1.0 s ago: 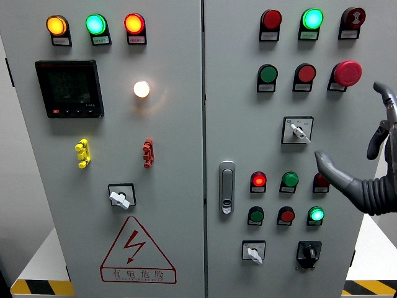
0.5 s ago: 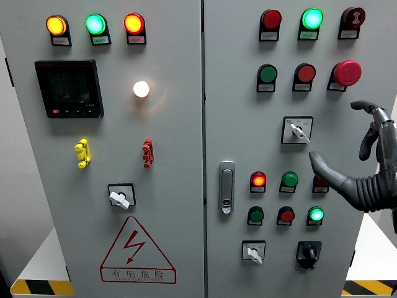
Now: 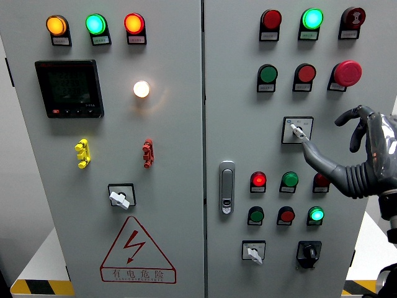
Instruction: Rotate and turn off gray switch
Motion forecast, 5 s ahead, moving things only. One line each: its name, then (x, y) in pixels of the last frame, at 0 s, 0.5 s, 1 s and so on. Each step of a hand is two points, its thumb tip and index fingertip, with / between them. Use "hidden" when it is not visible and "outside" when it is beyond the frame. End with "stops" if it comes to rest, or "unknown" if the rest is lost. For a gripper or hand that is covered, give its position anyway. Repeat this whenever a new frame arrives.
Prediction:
gray robot hand: (305, 140)/(337, 123) (299, 139)/(329, 132) (291, 143)/(321, 133) (283, 145)/(313, 135) (280, 146)/(309, 137) (279, 146)/(309, 139) (279, 145)/(308, 139) (280, 142)/(307, 140) (286, 135)/(306, 139) (291, 132)/(305, 140) (290, 130)/(305, 140)

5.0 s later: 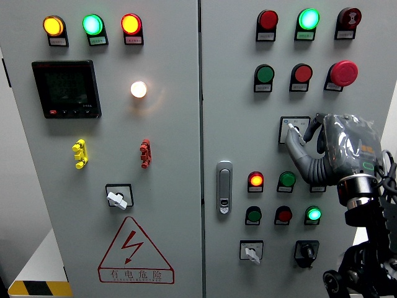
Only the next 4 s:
gray robot hand: (290, 130)/(305, 140) (292, 129)/(305, 142) (294, 129)/(306, 143) (296, 130)/(306, 145) (310, 131)/(313, 141) (316, 142)/(320, 134) (321, 153)/(339, 118) (324, 165)/(362, 108) (318, 174)/(369, 106)

